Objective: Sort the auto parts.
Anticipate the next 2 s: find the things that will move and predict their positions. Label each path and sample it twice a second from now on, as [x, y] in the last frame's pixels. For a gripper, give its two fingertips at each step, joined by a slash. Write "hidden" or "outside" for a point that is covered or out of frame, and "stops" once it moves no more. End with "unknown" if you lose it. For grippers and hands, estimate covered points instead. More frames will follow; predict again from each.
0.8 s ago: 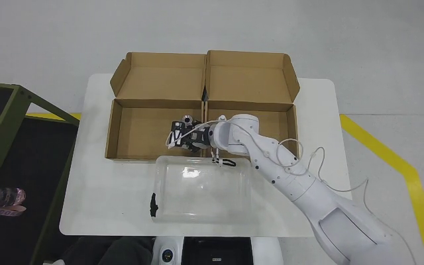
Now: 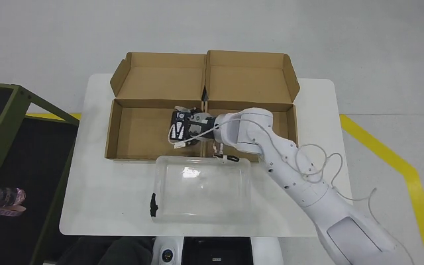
robot's right gripper: [174, 141]/[179, 108] [184, 155]/[196, 104] [216, 155]/[239, 107] [252, 148]/[286, 112] [280, 147]/[320, 118]

